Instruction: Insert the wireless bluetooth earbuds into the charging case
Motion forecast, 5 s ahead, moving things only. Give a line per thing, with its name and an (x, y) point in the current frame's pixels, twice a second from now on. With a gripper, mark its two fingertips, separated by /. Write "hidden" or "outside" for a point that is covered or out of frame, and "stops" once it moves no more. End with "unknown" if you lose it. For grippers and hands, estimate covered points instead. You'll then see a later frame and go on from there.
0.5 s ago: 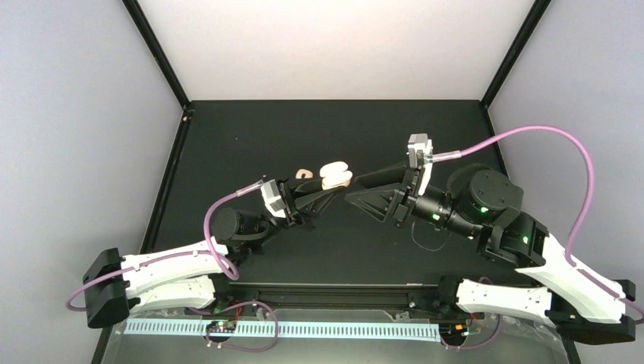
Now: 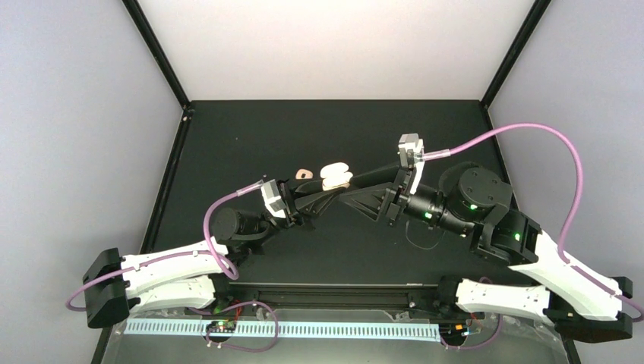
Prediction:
white earbud charging case: (336, 177) (335, 180) (335, 183) (333, 190) (329, 210) (334, 219) (334, 216) (319, 168) (305, 179) (293, 192) (290, 195)
left gripper: (339, 182)/(344, 189) (338, 184)/(344, 192) (338, 187)/(343, 195) (337, 193)/(342, 201) (335, 212)/(337, 222) (340, 218)/(341, 231) (338, 211)/(340, 225) (316, 165)/(325, 171) (304, 175)/(311, 181) (294, 187)/(298, 192) (291, 190)/(295, 195)
right gripper: (338, 197)/(349, 180) (345, 195)/(355, 177) (352, 194)/(361, 174) (356, 190)/(367, 171) (352, 177)/(368, 163) (341, 201)/(355, 184) (342, 208)/(355, 191) (363, 208)/(382, 196) (364, 212)/(384, 201) stops

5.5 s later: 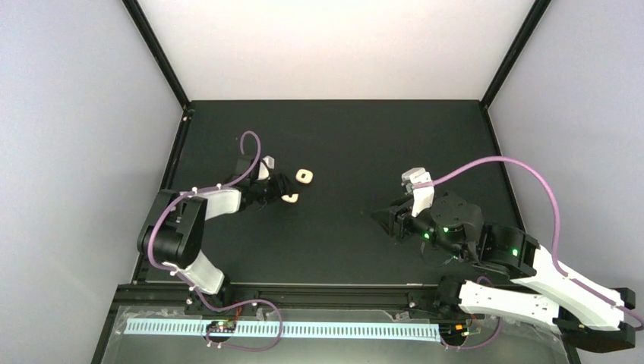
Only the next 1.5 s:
left gripper: (291, 185)/(292, 195) (283, 189)/(288, 195) (269, 184)/(270, 195) (260, 182)/(257, 197)
right gripper: (369, 214)/(389, 203) (369, 214)/(390, 204) (382, 198)/(396, 186) (393, 186)/(401, 171)

